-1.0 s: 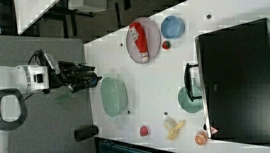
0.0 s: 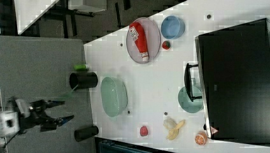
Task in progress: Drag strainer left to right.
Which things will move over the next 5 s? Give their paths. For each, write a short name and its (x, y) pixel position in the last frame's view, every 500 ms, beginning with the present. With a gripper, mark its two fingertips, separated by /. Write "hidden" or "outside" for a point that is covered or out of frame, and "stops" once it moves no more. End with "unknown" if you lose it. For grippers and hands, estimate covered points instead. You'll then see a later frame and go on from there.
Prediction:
green oval strainer: (114, 97) (114, 97) (114, 97) (114, 97) (114, 97) (117, 97) (122, 96) (131, 94) (142, 93) (150, 93) (158, 93)
black two-finger gripper: (65, 102)/(74, 116) (82, 98)/(88, 112) (99, 94)/(102, 108) (111, 91)/(112, 106) (116, 92)/(118, 108) (120, 90)/(123, 108) (126, 87)/(129, 106) (135, 84)/(137, 103) (148, 82)/(149, 102) (158, 82)/(159, 103) (168, 82)/(169, 104)

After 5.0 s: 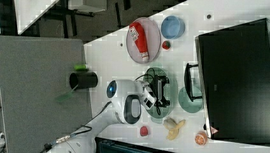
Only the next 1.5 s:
black two-finger gripper: (169, 82)/(170, 104) (146, 82)/(149, 103) (118, 82)/(124, 102) (102, 82)/(109, 102)

